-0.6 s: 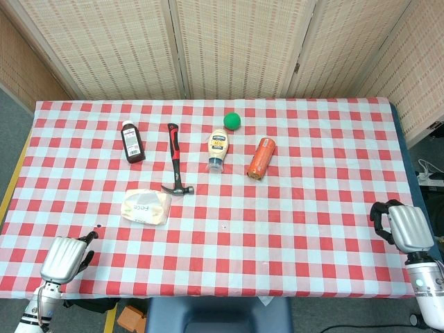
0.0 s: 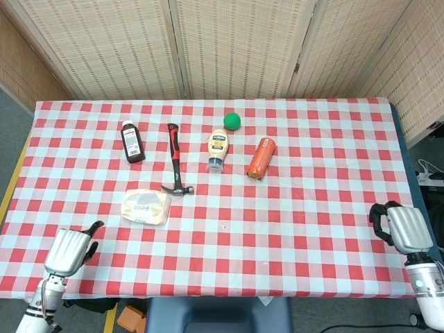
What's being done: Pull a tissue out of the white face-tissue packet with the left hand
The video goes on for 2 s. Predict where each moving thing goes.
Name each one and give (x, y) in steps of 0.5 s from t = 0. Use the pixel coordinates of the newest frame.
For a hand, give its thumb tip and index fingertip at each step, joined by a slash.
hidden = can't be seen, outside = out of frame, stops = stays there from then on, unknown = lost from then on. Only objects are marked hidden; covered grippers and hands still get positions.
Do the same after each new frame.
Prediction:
white tissue sheet: hidden hidden hidden (120, 214) (97, 236)
left robot hand: (96, 243)/(103, 223) (130, 212)/(139, 181) (133, 203)/(135, 194) (101, 210)/(103, 201) (77, 227)/(79, 207)

